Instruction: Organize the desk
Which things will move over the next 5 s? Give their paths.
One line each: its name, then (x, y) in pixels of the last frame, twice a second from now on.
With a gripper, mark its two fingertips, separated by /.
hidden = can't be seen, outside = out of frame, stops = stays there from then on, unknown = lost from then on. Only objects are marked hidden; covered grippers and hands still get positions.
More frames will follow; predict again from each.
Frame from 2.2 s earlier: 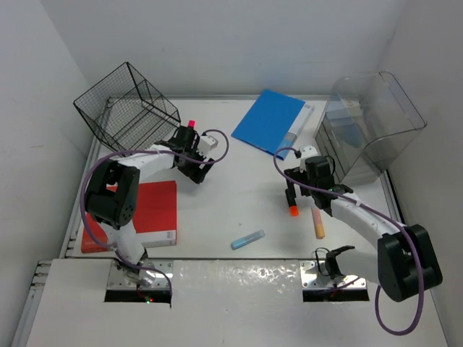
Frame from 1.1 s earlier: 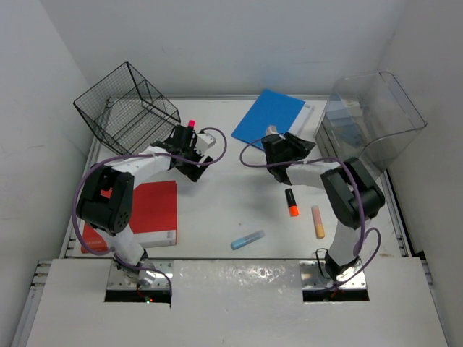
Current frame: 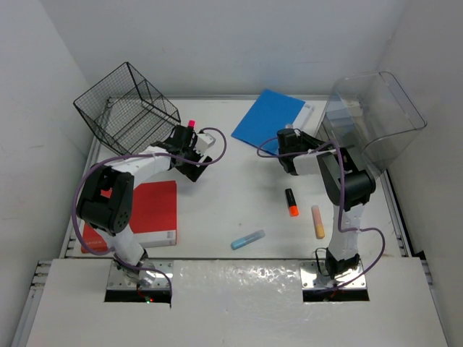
light blue highlighter: (247, 240) (247, 240) (247, 240) (247, 240) (247, 240) (247, 240) (247, 239) (243, 217) (239, 197) hidden hidden
clear upper drawer: (347, 148) (347, 148) (331, 151) (319, 154) stops
robot's left gripper: (184, 164)/(198, 177) (183, 164)/(198, 177) (183, 164)/(198, 177) (183, 163)/(197, 176) (183, 163)/(197, 176) (174, 161)/(189, 172) stops
robot's right gripper: (328, 148)/(330, 145) (329, 145)/(330, 144) (314, 147)/(314, 147) (297, 152)/(297, 152) (281, 154)/(295, 139) (261, 209)/(271, 190) (256, 246)/(255, 227) (246, 229)/(246, 228) (293, 146)/(296, 145) (318, 153)/(324, 151) (304, 152)/(319, 146)

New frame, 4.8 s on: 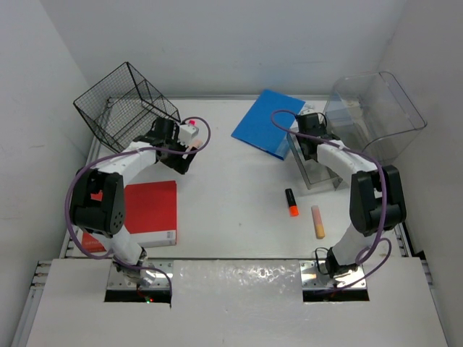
black highlighter with orange cap: (292, 202) (292, 202) (292, 202) (292, 202) (281, 202) (281, 177) (320, 149) (319, 158) (319, 158) (319, 158) hidden
black highlighter with pink cap: (190, 132) (190, 132) (190, 132) (190, 132) (190, 132) (190, 132) (190, 132) (190, 132) (190, 132) (194, 134) (199, 102)
robot's left gripper: (171, 159)/(187, 170) (171, 160)/(187, 170) (172, 160)/(188, 170) (172, 161)/(188, 171) (172, 161)/(188, 171) (174, 155)/(190, 165) (184, 121)/(197, 129) (184, 115)/(198, 121) (188, 124)/(199, 127) (197, 128)/(202, 129) (202, 93)/(207, 94)
robot's right gripper: (315, 153)/(327, 149) (273, 163)/(288, 154) (280, 194)/(291, 189) (283, 205)/(296, 199) (278, 202)/(279, 201) (274, 167)/(277, 165) (318, 149)/(323, 148) (312, 152)/(326, 147) (306, 150)/(321, 145) (297, 149)/(312, 144) (239, 138)/(255, 130)

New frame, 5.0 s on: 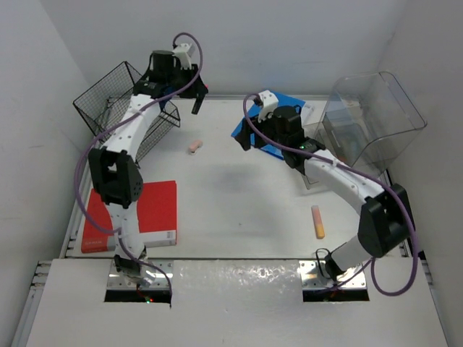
black highlighter with pink cap: (200, 100) (215, 114) (216, 115) (221, 119) hidden hidden hidden (316, 147) stops
pastel orange highlighter: (318, 222) (318, 222) (318, 222) (318, 222) (318, 222) (318, 222) (318, 222) (318, 222) (317, 222) (312, 220) (298, 208)
robot's left gripper: (203, 91)/(208, 91) (218, 106)/(222, 106) (217, 105)/(222, 105) (210, 112)/(229, 113) (185, 131)/(203, 133) (183, 136)/(202, 140) (182, 134)/(201, 139) (183, 134)/(202, 138) (184, 130)/(202, 135) stops
robot's right gripper: (237, 136)/(253, 129) (210, 123)/(222, 121) (210, 119)/(212, 119) (229, 123)/(230, 123) (304, 132)/(305, 132) (317, 149)/(324, 145) (311, 146)/(330, 137) (301, 194)/(322, 189) (300, 219)/(320, 218) (308, 218)/(313, 219) (295, 223)/(298, 223)

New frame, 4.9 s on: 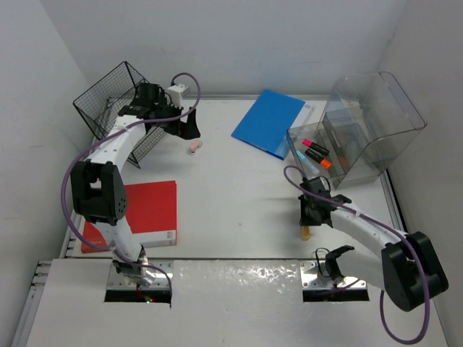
black highlighter with orange cap: (318, 158) (318, 158) (318, 158) (317, 159) hidden hidden hidden hidden hidden hidden (358, 152)
black highlighter with pink cap: (316, 147) (316, 147) (316, 147) hidden (316, 145) (319, 144) (327, 141) (346, 141) (357, 140) stops
pastel orange highlighter: (305, 223) (278, 166) (304, 145) (304, 150) hidden hidden hidden hidden hidden hidden hidden
clear upper drawer: (317, 155) (317, 155) (317, 155) (317, 155) (317, 155) (320, 153) (329, 150) (346, 148) (356, 147) stops
robot's left gripper: (182, 127)/(200, 135) (180, 128)/(199, 136) (176, 127)/(195, 136) (176, 133)/(195, 141) stops
robot's right gripper: (303, 222)/(306, 222) (275, 165)/(278, 163) (303, 138)/(308, 136) (305, 142)/(311, 140) (283, 156)/(283, 155) (296, 151)/(296, 151) (305, 145)/(306, 145) (321, 141)/(321, 141) (334, 139)/(334, 139) (327, 137)/(329, 135) (325, 146)/(329, 140)

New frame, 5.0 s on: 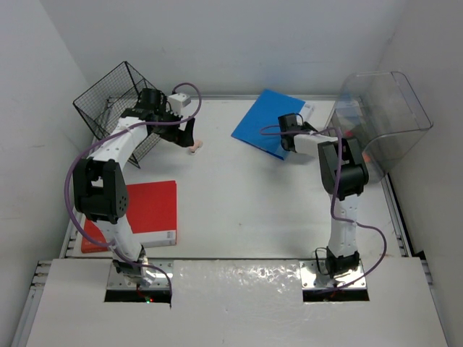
small pink correction tape: (195, 146) (195, 146) (195, 146) (195, 146) (195, 146) hidden (199, 148) (211, 150) (222, 157) (224, 160) (224, 163)
clear lower drawer: (352, 155) (352, 155) (350, 155) (338, 157) (330, 159) stops
robot's left gripper: (174, 135)/(193, 144) (174, 135)/(193, 144) (174, 136)/(193, 145) (175, 139)/(193, 148) (177, 145)/(194, 154) (185, 139)/(200, 150) (194, 150)/(196, 152) (207, 152)/(209, 155) (218, 161)/(219, 165) (220, 164)/(220, 168) (221, 168)/(221, 172)
robot's right gripper: (325, 146)/(330, 140) (331, 148)/(333, 145) (332, 147)/(333, 146) (326, 149)/(326, 149) (311, 152)/(311, 152) (298, 153)/(310, 142) (285, 155)/(300, 145) (246, 159)/(257, 144) (229, 167)/(233, 152) (226, 166)/(227, 156) (225, 166)/(225, 160)

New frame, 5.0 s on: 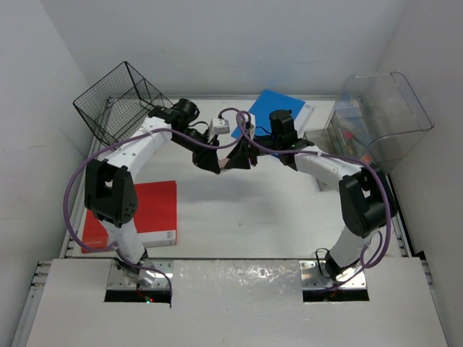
small pink correction tape: (224, 163) (227, 162) (227, 162) (242, 150) hidden hidden hidden hidden hidden hidden hidden
robot's left gripper: (221, 168)/(221, 172) (223, 166)/(223, 169) (223, 167)/(223, 170) (218, 158)/(223, 176) (213, 152)/(223, 169) (210, 154)/(220, 171) stops
robot's right gripper: (225, 165)/(225, 161) (226, 168)/(226, 163) (226, 167)/(226, 164) (236, 158)/(238, 154) (307, 143)/(313, 142) (324, 150)/(329, 148) (318, 152)/(324, 151) (316, 149)/(321, 149) (316, 151)/(323, 151) (315, 157)/(326, 157) (308, 144)/(309, 144)

